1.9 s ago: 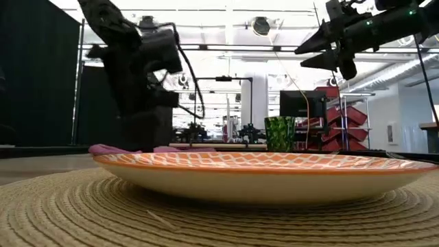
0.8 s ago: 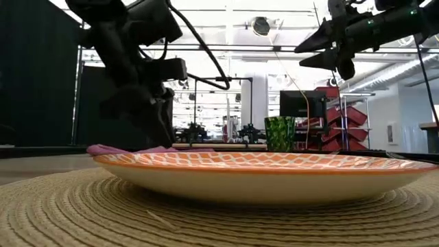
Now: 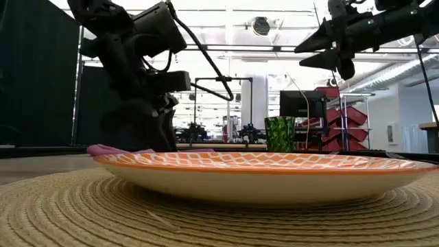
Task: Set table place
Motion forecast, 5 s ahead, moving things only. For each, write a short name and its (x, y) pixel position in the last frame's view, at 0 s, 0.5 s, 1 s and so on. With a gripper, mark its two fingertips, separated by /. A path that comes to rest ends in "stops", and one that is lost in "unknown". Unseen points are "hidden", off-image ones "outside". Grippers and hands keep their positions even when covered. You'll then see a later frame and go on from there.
magenta cloth napkin: (167, 152) (167, 152) (172, 144) (175, 139) (174, 141) (174, 141) (174, 141) (174, 141) (180, 136) (174, 135) (161, 136)
left gripper: (160, 154)/(174, 153) (165, 155)/(173, 154) (177, 131)/(182, 129) (182, 121)/(186, 119) (177, 127)/(181, 126) (177, 128)/(181, 127) (177, 128)/(181, 127) (177, 128)/(181, 126) (181, 114)/(186, 112) (171, 111)/(176, 108) (150, 117)/(155, 115)
right gripper: (294, 51)/(299, 64) (294, 51)/(299, 63) (295, 68)/(301, 81) (290, 106)/(300, 117) (285, 139)/(301, 146) (275, 148)/(292, 154) (266, 151)/(279, 154) (264, 150)/(269, 153) (244, 119)/(246, 121) (215, 108)/(218, 109) (187, 109)/(190, 110)

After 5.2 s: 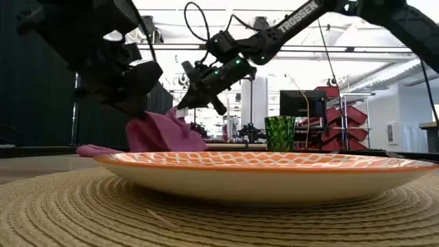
magenta cloth napkin: (156, 137) (134, 126) (124, 133) (117, 137) (108, 140) (107, 142) (106, 145) stops
left gripper: (141, 119)/(146, 117) (124, 80)/(128, 77) (101, 101)/(105, 98) (94, 112)/(98, 109) (89, 117)/(93, 115) (86, 126)/(91, 124) (84, 135)/(89, 133) (87, 132)/(93, 131) (97, 112)/(106, 111) (103, 117)/(113, 117) (106, 137)/(115, 138)
right gripper: (176, 108)/(179, 109) (174, 109)/(176, 110) (168, 106)/(170, 107) (159, 113)/(163, 116) (156, 114)/(162, 120) (162, 106)/(167, 110) (167, 97)/(171, 100) (172, 93)/(175, 95) (175, 96)/(179, 99) (178, 98)/(181, 101) (181, 99)/(184, 101)

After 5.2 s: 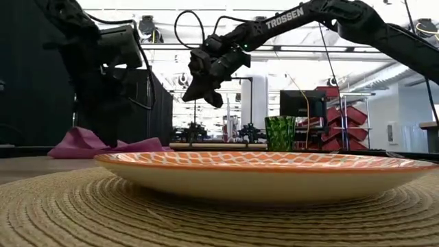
magenta cloth napkin: (105, 146) (105, 146) (105, 146) (106, 145) (107, 143) (105, 140) (102, 137) (102, 140) (102, 146) stops
left gripper: (108, 145)/(115, 147) (103, 147)/(111, 148) (100, 149)/(107, 149) (103, 144)/(109, 144) (107, 134)/(112, 133) (106, 126)/(111, 125) (106, 117)/(110, 117) (103, 116)/(112, 115) (109, 101)/(123, 100) (120, 76)/(133, 76) (116, 55)/(127, 54)
right gripper: (182, 99)/(185, 102) (182, 99)/(185, 102) (182, 99)/(185, 102) (182, 99)/(185, 102) (184, 94)/(187, 97) (193, 71)/(196, 74) (202, 48)/(205, 51) (200, 46)/(203, 50) (197, 50)/(201, 53) (191, 61)/(196, 64) (173, 85)/(179, 91)

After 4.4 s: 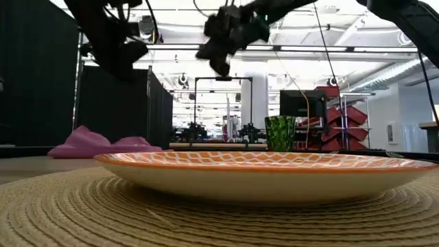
magenta cloth napkin: (102, 146) (102, 146) (103, 146) (104, 146) (106, 146) (110, 146) (117, 146) (121, 146) stops
left gripper: (121, 80)/(134, 81) (117, 59)/(128, 58) (117, 61)/(127, 59) (125, 97)/(133, 96) (132, 134)/(139, 133) (136, 118)/(142, 117) (137, 68)/(142, 66) (129, 36)/(132, 34) (115, 35)/(118, 33) stops
right gripper: (195, 56)/(199, 58) (176, 80)/(182, 86) (165, 95)/(172, 102) outside outside outside outside (209, 61)/(213, 68) (186, 103)/(192, 113) (189, 130)/(201, 136) (189, 144)/(203, 148)

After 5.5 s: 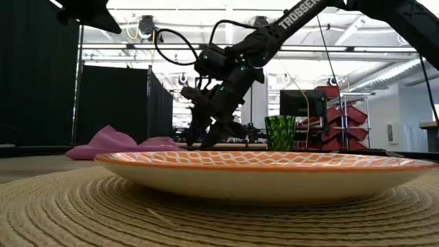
right gripper: (188, 145)/(202, 148) (176, 150)/(191, 153) (182, 152)/(189, 154) (170, 142)/(175, 143) (154, 128)/(158, 129) (160, 120)/(167, 121) (176, 108)/(183, 115) (180, 122)/(189, 128) (185, 136)/(195, 140) (190, 150)/(202, 153) (190, 151)/(200, 153)

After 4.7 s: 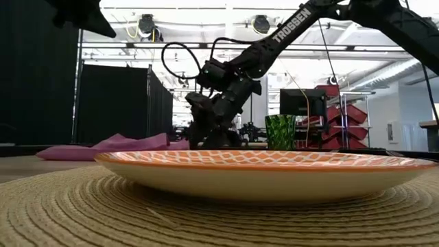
right gripper: (190, 151)/(200, 153) (191, 150)/(201, 152) (188, 144)/(195, 148) (191, 149)/(197, 151) (192, 151)/(197, 152) (195, 148)/(199, 149) (195, 146)/(198, 147) (192, 145)/(196, 146) (189, 141)/(193, 142) (186, 139)/(191, 140) (189, 143)/(194, 144)

